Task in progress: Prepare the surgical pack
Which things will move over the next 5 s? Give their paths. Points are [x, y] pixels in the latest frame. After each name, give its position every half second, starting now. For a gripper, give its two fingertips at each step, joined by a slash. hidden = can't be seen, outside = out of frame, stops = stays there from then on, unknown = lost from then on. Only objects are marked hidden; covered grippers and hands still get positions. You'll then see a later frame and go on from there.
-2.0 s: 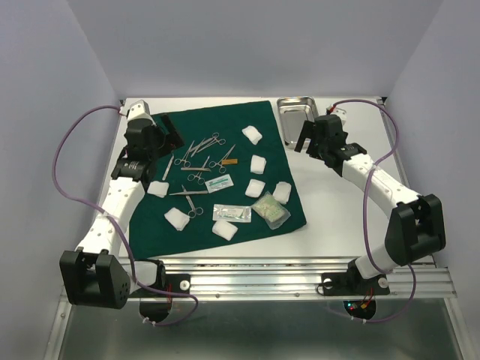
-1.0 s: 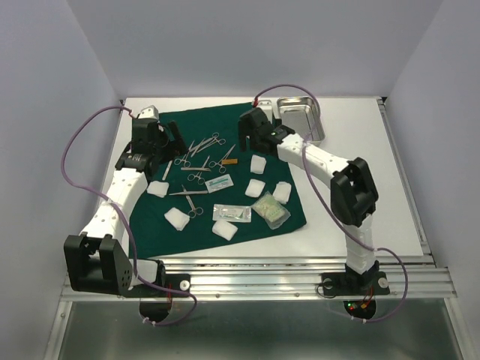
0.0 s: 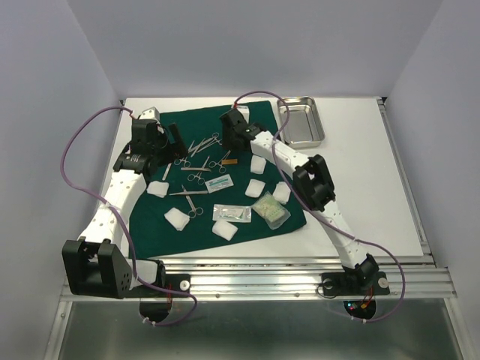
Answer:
steel ring-handled forceps: [222, 160] [222, 160] [223, 160] [228, 161] [226, 162] [229, 156] [235, 150] [246, 142] [254, 135] [260, 129] [277, 130]
small orange strip: [229, 161] [229, 161] [230, 161] [230, 162] [229, 164] [236, 164] [244, 165] stops
right gripper: [226, 149]/[235, 151] [224, 154]/[232, 156] [225, 155]/[229, 156] [225, 155]/[229, 155] [223, 154]/[227, 154] [227, 145]/[231, 146] [234, 138]/[238, 139] [244, 130]/[247, 131] [252, 124]/[256, 125] [259, 120]/[262, 121] [275, 121]/[279, 121]

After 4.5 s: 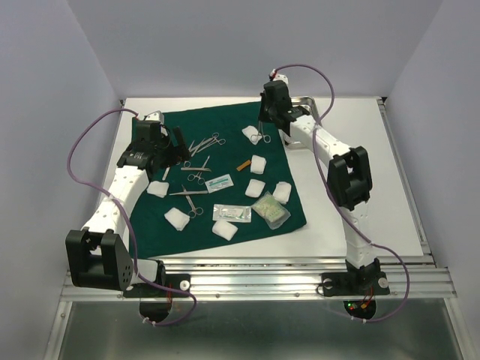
steel ring-handled forceps: [260, 129] [277, 130] [294, 130] [294, 130] [294, 130] [294, 130] [294, 130] [294, 130] [294, 130] [291, 133] [283, 139]
steel tray: [301, 121] [301, 121] [301, 121] [301, 121] [301, 121] [301, 121] [301, 121] [301, 121] [301, 121] [298, 124] [289, 131]
right gripper: [259, 120]/[263, 121] [275, 121]/[279, 121] [292, 122]/[295, 122] [288, 122]/[299, 124] [285, 125]/[298, 127] [283, 126]/[296, 128] [283, 121]/[296, 123] [282, 122]/[293, 124] [281, 128]/[288, 129] [277, 132]/[282, 133] [269, 139]/[273, 139]

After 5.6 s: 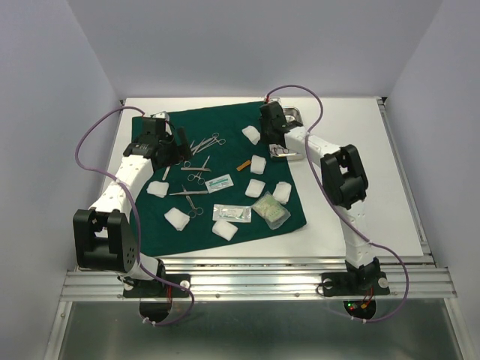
thin steel scalpel handle: [189, 193] [189, 193] [189, 193] [189, 193] [189, 193] [189, 193] [189, 192] [188, 191] [188, 189] [195, 182] [209, 169]
left gripper: [191, 157]/[178, 162] [191, 157]/[179, 163] [191, 157]/[179, 163] [192, 159]/[179, 165] [194, 173]/[179, 181] [197, 185]/[180, 197] [194, 188]/[182, 198] [191, 188]/[183, 194] [189, 187]/[185, 190] [195, 179]/[191, 180] [210, 165]/[205, 167]
right gripper: [264, 142]/[271, 143] [269, 133]/[280, 136] [278, 152]/[289, 153] [281, 147]/[292, 148] [280, 145]/[291, 147] [280, 147]/[291, 148] [279, 148]/[291, 150] [279, 149]/[290, 150] [278, 149]/[289, 151] [279, 151]/[290, 153] [280, 153]/[292, 155]

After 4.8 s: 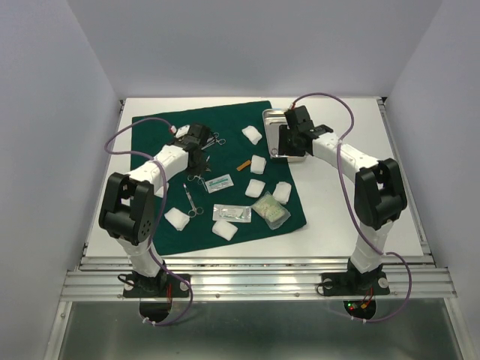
thin steel scalpel handle: [201, 175] [221, 160] [223, 159] [225, 159] [227, 159] [228, 158] [230, 146] [249, 134] [280, 134] hidden hidden
left gripper: [202, 172]/[197, 173] [222, 156]/[217, 157] [211, 157]/[204, 160] [200, 158]/[192, 164] [188, 160]/[179, 166] [188, 160]/[179, 166] [188, 160]/[179, 166] [189, 160]/[179, 167] [189, 160]/[180, 167] [190, 162]/[181, 169] [192, 165]/[182, 171]
right gripper: [280, 154]/[291, 155] [281, 153]/[293, 155] [262, 156]/[272, 157] [242, 158]/[252, 159] [223, 161]/[231, 161] [226, 162]/[232, 162] [229, 151]/[233, 151] [247, 140]/[251, 140] [278, 138]/[282, 138] [289, 139]/[294, 139] [288, 140]/[293, 140]

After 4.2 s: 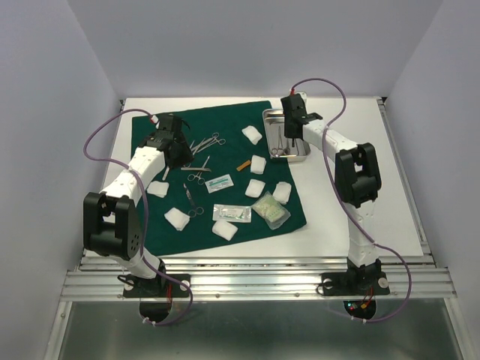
left gripper: [190, 160]/[180, 167] [191, 164]/[181, 170] [192, 167]/[183, 173] [193, 170]/[184, 175] [194, 173]/[185, 178] [196, 176]/[186, 181] [197, 179]/[187, 183] [198, 182]/[189, 186] [199, 186]/[190, 188] [200, 189]/[191, 191] [201, 190]/[192, 192]
right gripper: [290, 138]/[295, 138] [289, 139]/[294, 139] [287, 140]/[293, 140] [286, 141]/[292, 142] [284, 142]/[291, 143] [282, 143]/[290, 144] [281, 144]/[290, 146] [279, 145]/[289, 147] [278, 146]/[288, 148] stops

